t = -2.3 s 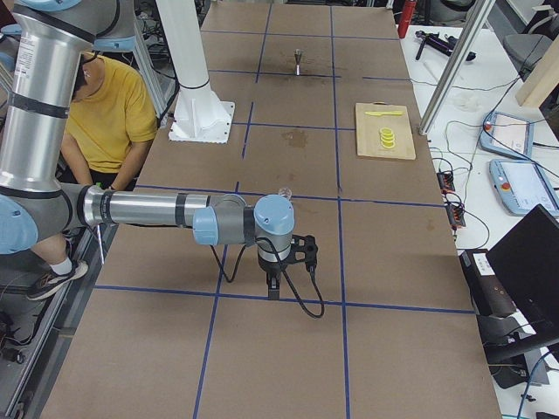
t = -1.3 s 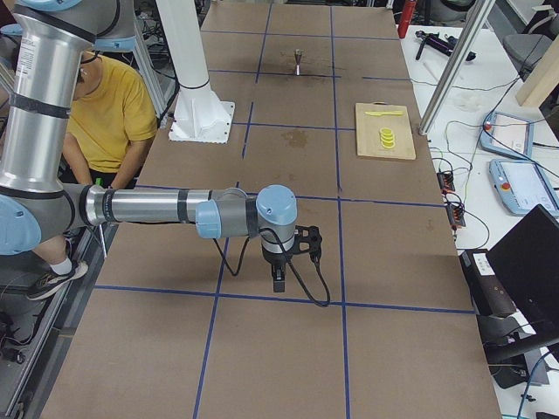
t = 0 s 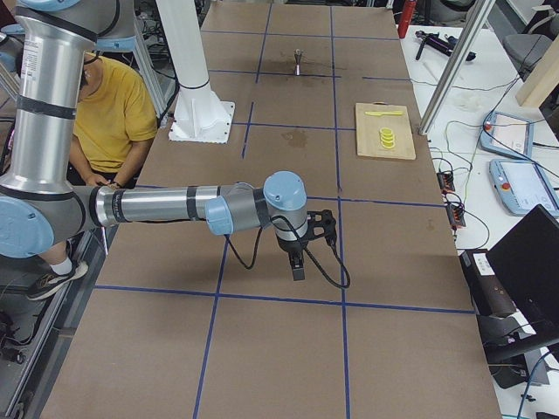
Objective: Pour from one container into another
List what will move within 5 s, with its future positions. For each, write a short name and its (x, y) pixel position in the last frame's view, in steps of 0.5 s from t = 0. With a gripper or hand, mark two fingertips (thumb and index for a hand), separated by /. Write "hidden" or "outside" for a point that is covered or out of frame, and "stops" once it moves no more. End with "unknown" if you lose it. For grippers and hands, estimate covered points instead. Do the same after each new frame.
robot's left gripper: outside/(319, 5) (328, 17)/(319, 23) (325, 34)/(317, 40) (315, 41)/(309, 47) (307, 47)/(302, 55) (300, 55)/(296, 63) (297, 62)/(292, 70) (296, 67)/(292, 74) stops
robot's right gripper: (295, 247)/(299, 276) (293, 248)/(297, 277) (290, 250)/(294, 279) (289, 251)/(292, 280) stops

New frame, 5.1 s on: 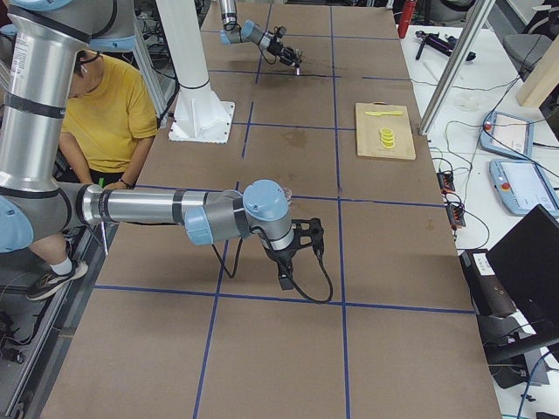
steel jigger: (298, 62) (298, 61) (298, 60) (297, 58) (295, 57) (292, 63) (295, 73) (300, 85) (300, 88) (299, 91) (299, 94)
robot's left gripper: (297, 68)/(295, 72) (297, 68)/(295, 72) (297, 68)/(296, 70) (297, 64)/(295, 65) (293, 66)/(291, 67) (291, 72)/(288, 74) (291, 82)/(287, 83) (299, 97)/(295, 98) (300, 103)/(296, 104) stops
robot's right gripper: (288, 254)/(290, 284) (288, 254)/(291, 284) (288, 254)/(291, 284) (288, 255)/(290, 285) (288, 255)/(290, 286) (288, 257)/(289, 287) (288, 254)/(290, 285) (296, 247)/(297, 278) (311, 214)/(307, 243) (307, 174)/(301, 197) (305, 160)/(299, 181)

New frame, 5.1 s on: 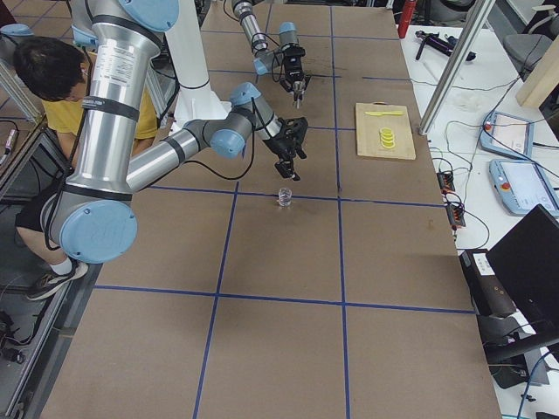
small clear glass cup: (285, 196) (285, 196) (285, 196) (285, 196) (285, 196) (285, 196) (285, 196) (285, 196) (285, 192) (287, 180) (288, 168)
hand on the left: outside outside outside (114, 179)/(117, 184) (105, 187)/(104, 196) (94, 193)/(91, 205) (86, 189)/(84, 201) (78, 186)/(76, 196) (74, 182)/(73, 192) (75, 180)/(77, 189) (77, 177)/(81, 185)
hand on the right: outside outside outside outside outside (97, 188)/(95, 197) (89, 179)/(88, 192) (81, 170)/(81, 187) (75, 164)/(76, 182) (72, 161)/(75, 179) (69, 158)/(74, 175)
robot's right gripper: (305, 159)/(299, 180) (299, 162)/(294, 180) (296, 170)/(293, 187) (291, 178)/(288, 196) (289, 183)/(287, 201) (290, 188)/(287, 205) (291, 194)/(288, 209) (292, 196)/(290, 208) (292, 196)/(291, 206) (294, 183)/(293, 193) (295, 169)/(295, 178)

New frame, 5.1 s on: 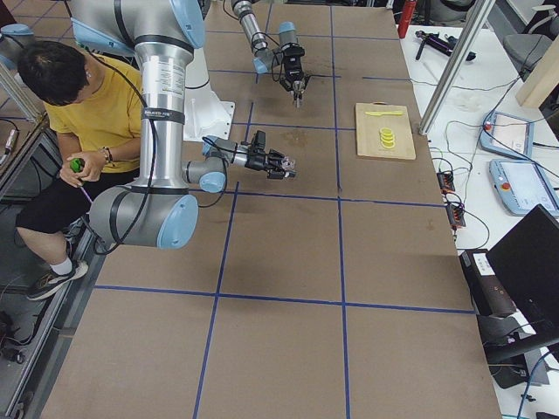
small clear glass cup: (288, 166) (296, 144) (304, 123) (307, 109) (304, 104) (301, 100) (299, 95) (297, 93) (296, 90) stops
hand on the left: (77, 176)/(81, 184) (76, 150)/(76, 153) (75, 123)/(71, 122) (76, 119)/(70, 121) (79, 144)/(73, 156) (82, 160)/(80, 175) (85, 166)/(88, 176) stops
robot's right gripper: (295, 168)/(295, 176) (301, 144)/(302, 151) (307, 122)/(310, 128) (313, 108)/(316, 112) (308, 105)/(311, 109) (306, 101)/(309, 104) (302, 97)/(305, 99) (301, 98)/(304, 98) (301, 96)/(304, 95) (301, 94)/(304, 92) (302, 93)/(306, 88)

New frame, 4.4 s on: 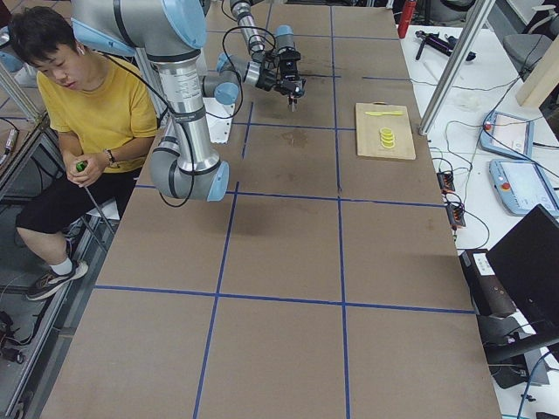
steel jigger: (293, 98) (293, 98) (293, 98) (293, 98) (293, 98) (293, 98) (295, 96) (296, 95) (297, 89) (298, 76) (299, 62)
small clear glass cup: (297, 88) (298, 87) (298, 86) (299, 85) (298, 84) (298, 82) (302, 85) (307, 89) (310, 91) stops
robot's left gripper: (292, 109)/(287, 109) (292, 109)/(287, 109) (292, 109)/(287, 109) (292, 109)/(287, 109) (292, 109)/(287, 109) (292, 109)/(287, 109) (292, 108)/(288, 109) (293, 108)/(288, 108) (298, 103)/(294, 104) (299, 89)/(294, 90) (299, 75)/(295, 76)
robot's right gripper: (301, 95)/(304, 94) (302, 94)/(306, 89) (303, 93)/(307, 86) (303, 93)/(307, 86) (303, 89)/(307, 81) (302, 84)/(307, 79) (307, 85)/(311, 83) (313, 94)/(316, 94) stops

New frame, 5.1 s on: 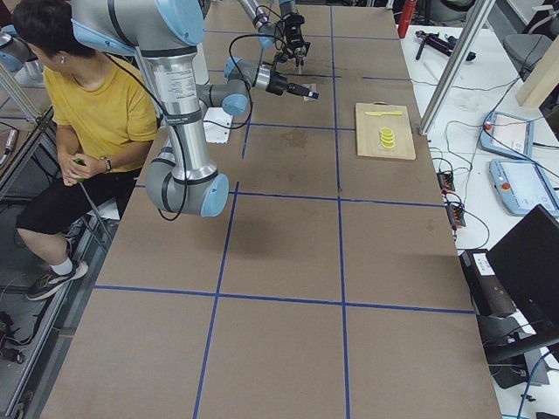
steel jigger: (300, 60) (298, 54) (296, 48) (294, 42) (292, 43) (291, 44) (293, 43) (292, 47) (289, 52) (288, 56) (287, 57)
hand on the left: (78, 166)/(79, 179) (80, 172)/(81, 185) (83, 179)/(84, 191) (85, 185)/(86, 198) stops
robot's left gripper: (298, 73)/(294, 73) (291, 59)/(287, 59) (294, 49)/(291, 49) (293, 49)/(289, 50) (289, 53)/(286, 54) (291, 52)/(288, 53) (293, 50)/(291, 51) (291, 54)/(289, 55) (289, 60)/(287, 62) (286, 65)/(284, 66) (286, 65)/(284, 66)

